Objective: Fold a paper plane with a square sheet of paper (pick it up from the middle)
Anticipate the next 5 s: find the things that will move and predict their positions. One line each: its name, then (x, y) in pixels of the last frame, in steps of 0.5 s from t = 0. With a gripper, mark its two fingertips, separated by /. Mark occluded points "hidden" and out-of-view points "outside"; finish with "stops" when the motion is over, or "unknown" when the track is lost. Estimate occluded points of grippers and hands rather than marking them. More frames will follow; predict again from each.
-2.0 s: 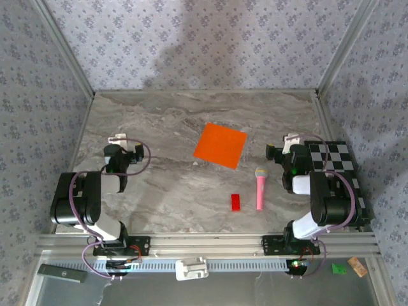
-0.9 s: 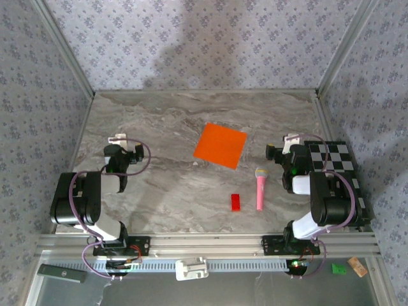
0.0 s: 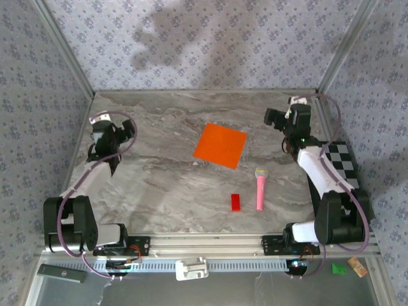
orange square paper: (221, 145) (221, 145) (219, 146) (196, 163) (187, 177) (187, 177) (187, 177) (187, 177) (189, 177) (197, 167) (200, 159)
robot's left gripper: (104, 131)/(126, 123) (127, 135)/(145, 125) (134, 138)/(151, 128) (139, 142)/(156, 132) (153, 154)/(173, 146) (175, 174)/(195, 169) (179, 177)/(197, 174) (178, 177)/(195, 176) (179, 177)/(193, 176) (195, 155)/(200, 153) (194, 160)/(198, 158)
robot's right gripper: (272, 112)/(294, 117) (232, 129)/(250, 136) (222, 136)/(238, 141) (198, 156)/(214, 156) (196, 151)/(214, 154) (224, 145)/(242, 153) (224, 146)/(242, 154) (225, 147)/(242, 156) (225, 147)/(242, 156) (227, 143)/(243, 152) (216, 148)/(225, 152)

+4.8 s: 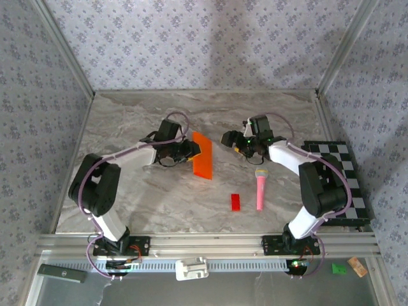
orange square paper: (202, 156) (198, 164) (197, 166) (195, 166) (193, 166) (192, 166) (190, 167) (189, 167) stops
robot's left gripper: (197, 155)/(200, 153) (191, 165)/(194, 164) (189, 167)/(193, 165) (182, 169)/(192, 165) (182, 170)/(188, 167) (181, 170)/(186, 167) (181, 170)/(186, 167) (177, 171)/(187, 165) (176, 172)/(183, 168) stops
robot's right gripper: (222, 141)/(235, 149) (207, 159)/(211, 160) (204, 162)/(206, 163) (203, 162)/(206, 163) (204, 154)/(209, 156) (206, 154)/(211, 156) (198, 164)/(201, 165) (197, 164)/(201, 164) (196, 158)/(201, 160) (200, 156)/(205, 158) (199, 157)/(204, 159)

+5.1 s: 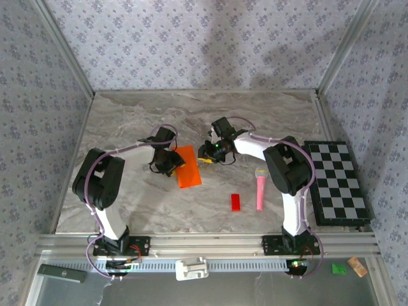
robot's left gripper: (176, 173)/(182, 167) (176, 174)/(183, 168) (176, 174)/(183, 168) (176, 174)/(183, 168) (166, 165)/(174, 158) (185, 159)/(187, 157) (188, 167)/(189, 167) (181, 170)/(181, 169) (177, 166)/(178, 166) (180, 164)/(180, 164) (174, 158)/(175, 158)
robot's right gripper: (199, 158)/(204, 159) (196, 160)/(200, 162) (192, 162)/(195, 163) (193, 166)/(196, 166) (195, 167)/(197, 167) (196, 167)/(197, 167) stops

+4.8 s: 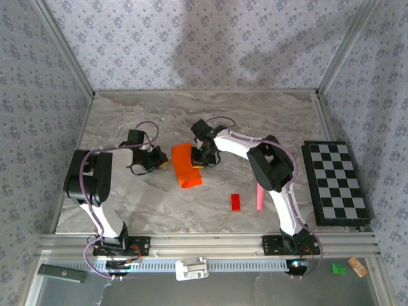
robot's left gripper: (168, 162)/(169, 161) (181, 158)/(181, 158) (165, 152)/(165, 152) (177, 150)/(178, 150) (166, 147)/(166, 147) (181, 163)/(181, 163) (184, 175)/(184, 175) (177, 175)/(177, 175) (184, 182)/(184, 182) (178, 188)/(178, 188) (183, 185)/(183, 185)

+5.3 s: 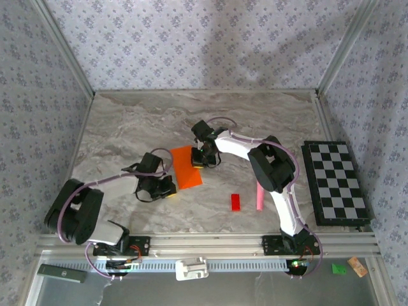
orange square paper: (186, 167) (196, 164) (203, 161) stops
robot's left gripper: (176, 193)/(176, 193) (176, 165)/(179, 163) (191, 156)/(193, 154) (195, 156)/(196, 155) (194, 159)/(196, 158) (194, 160)/(196, 158) (194, 160)/(196, 159) (195, 159)/(196, 158) (193, 154)/(196, 151) stops
robot's right gripper: (198, 170)/(199, 170) (207, 167)/(207, 167) (210, 159)/(213, 159) (219, 163)/(225, 165) (215, 165)/(221, 168) (214, 169)/(220, 171) (215, 174)/(218, 176) (216, 171)/(217, 172) (218, 173)/(218, 173) (214, 170)/(214, 170) (205, 167)/(205, 167)

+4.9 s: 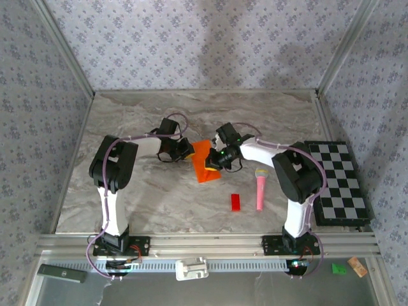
robot's left gripper: (193, 155)/(194, 154) (193, 155)/(194, 154) (194, 155)/(195, 154) (194, 155)/(195, 154) (194, 155)/(195, 154) (194, 155)/(195, 154) (194, 155)/(195, 154) (194, 154)/(195, 153) (184, 145)/(187, 142) (186, 158)/(189, 155) (193, 161)/(194, 160)
robot's right gripper: (206, 167)/(206, 167) (202, 165)/(202, 165) (202, 164)/(202, 164) (202, 165)/(202, 165) (202, 165)/(202, 165) (201, 165)/(201, 165) (201, 165)/(201, 165) (199, 164)/(202, 166) (196, 163)/(203, 166) (196, 163)/(203, 166) (200, 165)/(203, 166)

